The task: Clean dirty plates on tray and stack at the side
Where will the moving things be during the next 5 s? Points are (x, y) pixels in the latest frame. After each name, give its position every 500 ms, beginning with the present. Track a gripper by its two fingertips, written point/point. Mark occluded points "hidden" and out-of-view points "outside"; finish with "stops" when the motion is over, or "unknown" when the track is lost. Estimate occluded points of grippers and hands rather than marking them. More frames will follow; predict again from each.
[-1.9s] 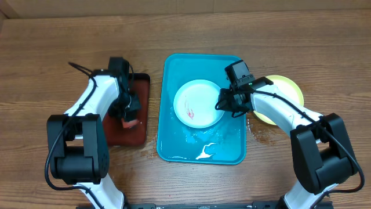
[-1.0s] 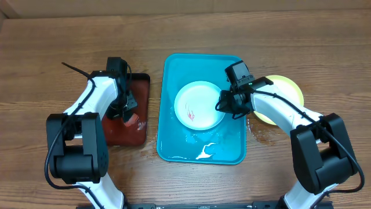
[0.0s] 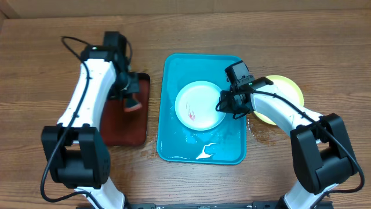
light blue plate: (200, 106) (200, 107) (199, 107) (199, 105) (198, 103) (198, 104) (199, 107) (200, 108) (229, 86) (229, 80) (168, 94)
green and pink sponge: (131, 99) (168, 103) (189, 105) (187, 106) (185, 106) (184, 107) (182, 108) (164, 99) (128, 112) (125, 118) (126, 119)
robot's left gripper: (130, 95)/(130, 95) (199, 87)/(199, 87) (178, 100)/(178, 100) (208, 105)/(209, 105) (174, 106)/(174, 106) (205, 93)/(205, 93) (192, 104)/(192, 104) (166, 93)/(166, 93) (118, 106)/(118, 106) (115, 114)/(125, 111) (83, 90)/(114, 76)
robot's right gripper: (226, 108)/(226, 108) (226, 107)/(226, 107) (225, 108)/(225, 108) (225, 107)/(226, 107) (224, 107)/(224, 107) (227, 107)/(227, 107) (225, 110)/(225, 110) (225, 110)/(226, 110) (253, 92)/(253, 92) (262, 82)/(262, 82) (195, 85)/(195, 85)

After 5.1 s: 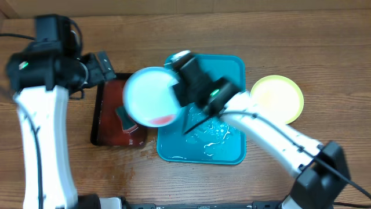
light blue plate: (153, 97) (121, 96) (111, 93) (145, 79) (225, 49) (274, 81) (278, 98) stops
robot's left gripper: (75, 83)/(108, 68) (57, 81)/(95, 64) (60, 83)/(97, 66) stops
robot's right gripper: (176, 84)/(176, 84) (144, 77)/(145, 77) (136, 81)/(136, 81) (146, 78)/(146, 78) (237, 57)/(237, 57) (310, 99)/(310, 99) (291, 99)/(303, 111) (248, 98)/(270, 99) (267, 97)/(300, 88) (261, 128)/(291, 121) (258, 123)/(288, 115)

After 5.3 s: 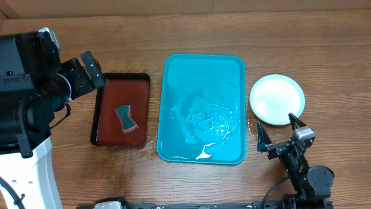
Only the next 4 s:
robot's left gripper: (62, 82)/(98, 65) (61, 81)/(98, 64) (76, 84)/(113, 78) (98, 117)/(130, 116) (106, 121)/(135, 121) stops

